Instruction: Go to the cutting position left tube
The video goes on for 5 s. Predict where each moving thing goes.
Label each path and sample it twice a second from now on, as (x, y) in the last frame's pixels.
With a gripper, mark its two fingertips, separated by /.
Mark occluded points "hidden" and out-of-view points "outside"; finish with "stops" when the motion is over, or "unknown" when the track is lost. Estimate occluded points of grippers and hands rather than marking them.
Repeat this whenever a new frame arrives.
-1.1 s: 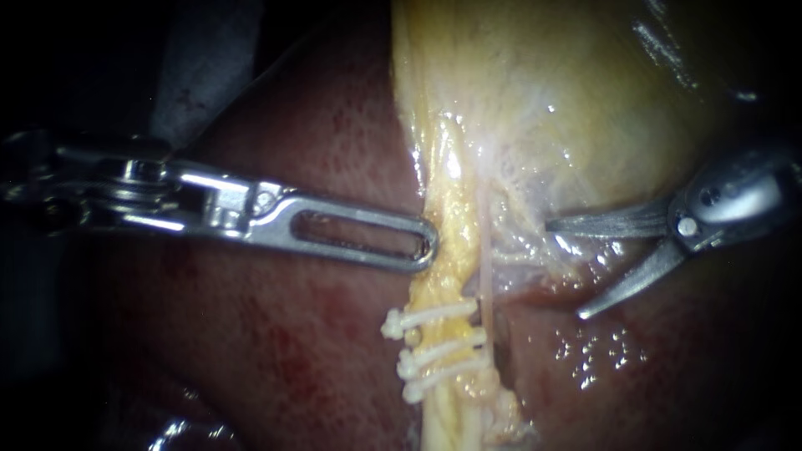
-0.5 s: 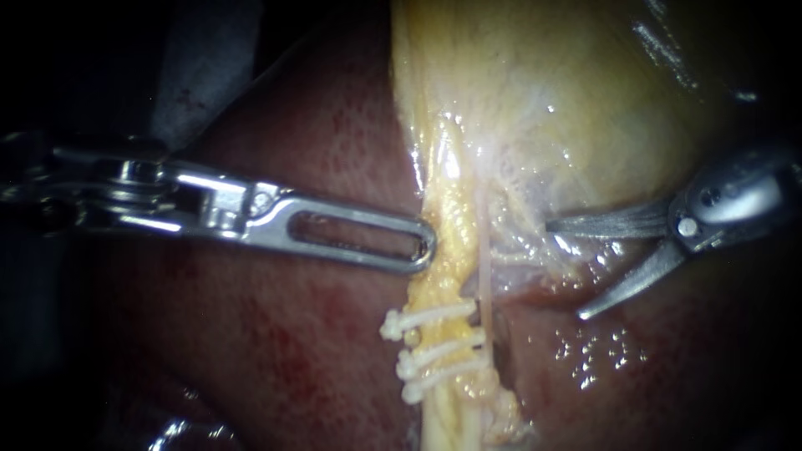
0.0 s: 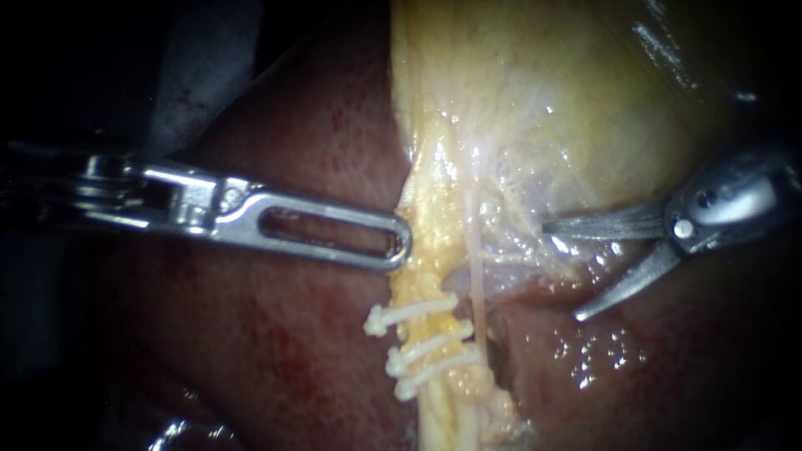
yellow tube with white clips: (429, 298) (410, 297) (410, 297) (412, 298) (414, 299) (417, 301) stops
left gripper: (409, 244)/(411, 237) (382, 244)/(385, 237) (383, 246)/(386, 238) (387, 247)/(390, 240) (391, 249)/(393, 242) (397, 252)/(399, 244) (401, 253)/(402, 246) (405, 253)/(406, 246) (408, 253)/(409, 246) stops
right gripper: (543, 229)/(576, 317) (539, 231)/(573, 318) (520, 228)/(546, 317) (481, 257)/(516, 329) (442, 287)/(486, 341) (432, 293)/(456, 332) (432, 303)/(449, 336) (423, 313)/(433, 338) (416, 319)/(418, 342) (410, 323)/(407, 347) (403, 322)/(398, 346)

